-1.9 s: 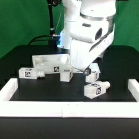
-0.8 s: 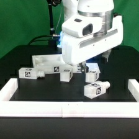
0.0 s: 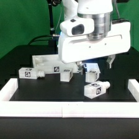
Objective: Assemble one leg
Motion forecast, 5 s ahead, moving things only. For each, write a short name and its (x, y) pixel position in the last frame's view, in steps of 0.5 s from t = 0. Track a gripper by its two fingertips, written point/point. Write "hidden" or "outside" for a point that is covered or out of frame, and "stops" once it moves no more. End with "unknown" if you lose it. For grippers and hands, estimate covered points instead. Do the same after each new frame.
white tagged leg: (97, 89) (97, 89) (97, 89) (97, 90) (97, 90) (104, 80) (113, 69) (114, 68) (115, 69) (122, 71) (123, 71)
gripper: (84, 73)/(105, 69) (84, 73)/(106, 70) (92, 74)/(113, 77) (87, 80)/(106, 84) (89, 86)/(103, 90) (97, 82)/(105, 84) (109, 66)/(118, 66) (110, 64)/(119, 65) (110, 66)/(118, 66) (120, 70)/(128, 70) (116, 70)/(129, 70)

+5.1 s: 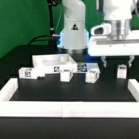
white tagged leg: (93, 76) (93, 76) (93, 76) (92, 76) (94, 72) (100, 70) stops
gripper: (110, 68)/(127, 68) (97, 67)/(117, 66) (82, 71)/(101, 71) (85, 75)/(97, 76) (90, 71)/(98, 71) (96, 70)/(104, 70) (95, 70)/(106, 70) (79, 52)/(98, 51) (70, 52)/(89, 50) (51, 51)/(68, 49) (34, 51)/(52, 48)

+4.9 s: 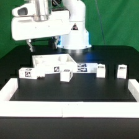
white square tabletop: (54, 64) (54, 64) (54, 64) (54, 64) (53, 64) (54, 64) (59, 60) (65, 46) (79, 55) (79, 55) (97, 69)
gripper: (34, 51)/(52, 48) (30, 56)/(47, 54) (21, 62)/(38, 60) (22, 65)/(39, 64) (23, 66)/(37, 65) (30, 65)/(31, 65) (36, 61)/(38, 60) (43, 47)/(44, 46) (54, 53)/(56, 53) (54, 54)/(56, 54) (67, 67)/(69, 67)

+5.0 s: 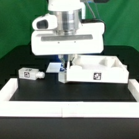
white square tabletop: (97, 69) (97, 71) (103, 85) (106, 91) (108, 92) stops
gripper: (67, 67)/(69, 67) (68, 70)/(69, 69) (72, 83)/(74, 83) (75, 90)/(77, 90) (76, 93)/(78, 93) (75, 94)/(78, 94) (71, 78)/(91, 78) (73, 74)/(96, 74) (89, 65)/(110, 65) (89, 67)/(110, 68) (90, 63)/(110, 65)

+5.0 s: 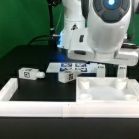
white tagged leg: (101, 71) (101, 71) (101, 71) (100, 71) (103, 60) (106, 66) (117, 56) (123, 59) (130, 65) (132, 73) (133, 79)
gripper: (90, 63)/(110, 65) (90, 66)/(109, 69) (91, 70)/(109, 73) (96, 71)/(104, 72) (98, 58)/(108, 59) (100, 64)/(110, 64) (111, 47)/(123, 46) (115, 56)/(126, 56) (126, 56)/(138, 56) (127, 62)/(138, 61) (129, 70)/outside

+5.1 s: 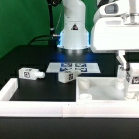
white tagged leg: (133, 80) (133, 82) (131, 84) (130, 84) (130, 84) (130, 84) (130, 84) (130, 85) (133, 86) stops
gripper: (129, 70)/outside (129, 72)/outside (127, 74)/(138, 74) (120, 75)/outside (122, 75)/outside (119, 76)/outside (124, 76)/(136, 77) (126, 76)/(136, 78) (132, 76)/(138, 80) (129, 75)/outside (123, 78)/outside

